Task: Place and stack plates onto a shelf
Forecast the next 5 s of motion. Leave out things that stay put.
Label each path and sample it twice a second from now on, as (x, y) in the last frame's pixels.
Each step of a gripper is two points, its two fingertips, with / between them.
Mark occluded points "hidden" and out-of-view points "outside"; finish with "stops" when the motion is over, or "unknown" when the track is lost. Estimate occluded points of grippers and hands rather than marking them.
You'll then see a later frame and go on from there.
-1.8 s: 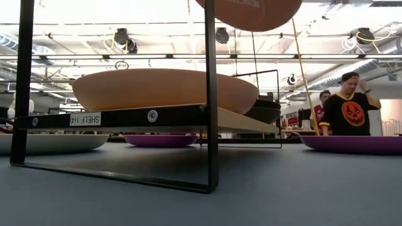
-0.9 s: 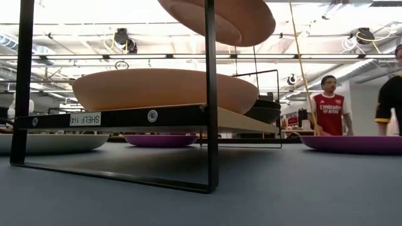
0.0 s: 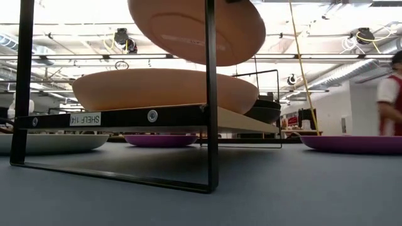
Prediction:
peach plate: (196, 20) (194, 21) (191, 17) (188, 14) (183, 13) (169, 22) (156, 32) (154, 27) (163, 54) (166, 66) (174, 71)
peach plate: (165, 94) (165, 94) (165, 94) (165, 94) (165, 94) (165, 94) (165, 94) (165, 94) (165, 94) (165, 94) (178, 94)
robot's left gripper: outside (135, 11)/(123, 14) (120, 9)/(119, 9) (110, 16)/(108, 17) (118, 35)/(116, 35) (102, 54)/(100, 54) (93, 50)/(91, 51) (94, 46)/(93, 47) (100, 69)/(99, 70) (100, 74)/(98, 75) (101, 68)/(96, 69)
robot's right gripper: (224, 6)/(223, 6) (224, 5)/(224, 6) outside outside outside outside outside outside outside stops

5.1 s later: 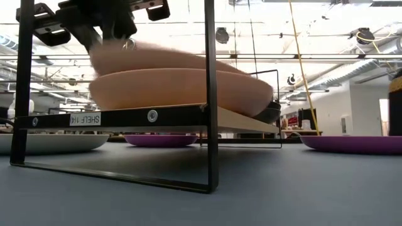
peach plate: (176, 72) (187, 80) (187, 80) (184, 81) (168, 83) stops
peach plate: (181, 94) (184, 94) (184, 94) (181, 94) (166, 95) stops
robot's left gripper: (107, 66)/(99, 68) (114, 69)/(100, 70) (155, 51)/(148, 51) (151, 32)/(148, 32) (147, 38)/(145, 37) (143, 46)/(141, 44) (142, 44)/(140, 41) (147, 31)/(145, 28) (141, 24)/(139, 18) (134, 13)/(130, 6) (134, 14)/(130, 7)
robot's right gripper: outside outside (289, 54)/(289, 55) (278, 91)/(278, 91) (254, 96)/(254, 96) (268, 88)/(268, 88) (299, 76)/(299, 76) (327, 104)/(327, 104) (361, 111)/(361, 112) (338, 109)/(338, 110) (345, 112)/(345, 113)

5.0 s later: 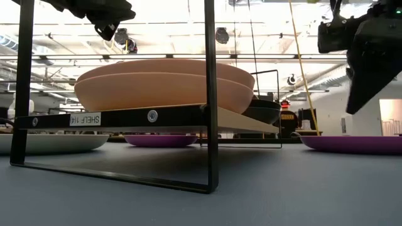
green plate: hidden hidden hidden hidden hidden (397, 78) (352, 28) (291, 19) (240, 28) (221, 44) (220, 59)
robot's right gripper: (345, 112)/(345, 113) (394, 94)/(382, 103) outside outside outside outside (371, 59)/(371, 59) (290, 49)/(290, 49) (259, 49)/(259, 49) (253, 66)/(253, 66) (255, 81)/(255, 81)

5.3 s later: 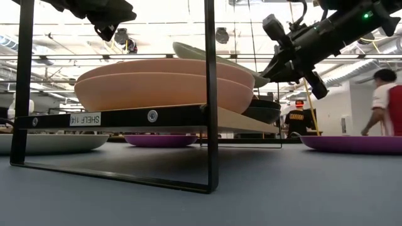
green plate: (221, 67) (231, 86) (235, 93) (234, 92) (234, 98) stops
robot's left gripper: (135, 15)/(131, 9) (135, 15)/(131, 9) (135, 15)/(131, 9) (135, 15)/(131, 9) (135, 15)/(131, 9) (135, 15)/(131, 9) (135, 16)/(131, 10) (134, 25)/(130, 18) (136, 44)/(133, 38) stops
robot's right gripper: (256, 82)/(256, 82) (267, 100)/(267, 100) (267, 99)/(267, 99) (267, 100)/(267, 101) (267, 101)/(267, 102) (263, 97)/(269, 104) (263, 84)/(269, 93) (275, 68)/(279, 76) (292, 58)/(290, 66) (304, 64)/(301, 71) (325, 96)/(325, 100)

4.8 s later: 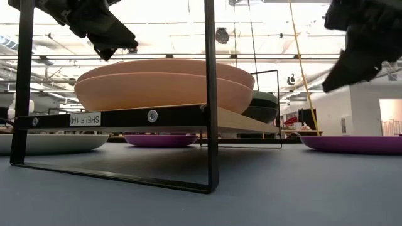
purple plate: (361, 144) (361, 144) (361, 144) (361, 144) (361, 121) (361, 97) (358, 64) (344, 29) (317, 11) (293, 4) (268, 1)
robot's left gripper: (136, 44)/(133, 38) (136, 44)/(133, 38) (139, 42)/(136, 36) (138, 43)/(136, 37) (144, 32)/(141, 26) (145, 28)/(142, 22) (143, 1)/outside outside outside outside outside
robot's right gripper: (319, 86)/(319, 91) (338, 114)/(338, 115) (349, 135)/(347, 132) (353, 151)/(350, 148) (354, 133)/(354, 133) (372, 74)/(372, 75) outside outside outside outside outside

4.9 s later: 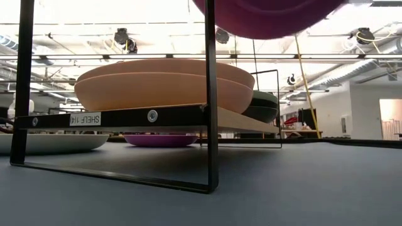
peach plate: (165, 83) (165, 83) (165, 83) (165, 83) (165, 83) (165, 83) (165, 83) (165, 83) (167, 83) (175, 83) (179, 82)
peach plate: (163, 95) (163, 95) (163, 95) (163, 95) (163, 95) (163, 95) (163, 95) (163, 95) (165, 95) (173, 94) (178, 94)
purple plate: (273, 0) (249, 3) (212, 0) (190, 13) (168, 25) (146, 38) (151, 44) (156, 50) (160, 62) (170, 62) (176, 65)
robot's left gripper: outside outside outside (124, 18)/(121, 19) (92, 41)/(89, 42) (87, 46)/(84, 48) (91, 59)/(88, 61) (94, 67)/(91, 68) (98, 76)/(95, 77) (108, 66)/(100, 70) (115, 67)/(96, 74)
robot's right gripper: outside outside outside outside outside outside outside outside outside outside outside/(299, 5)

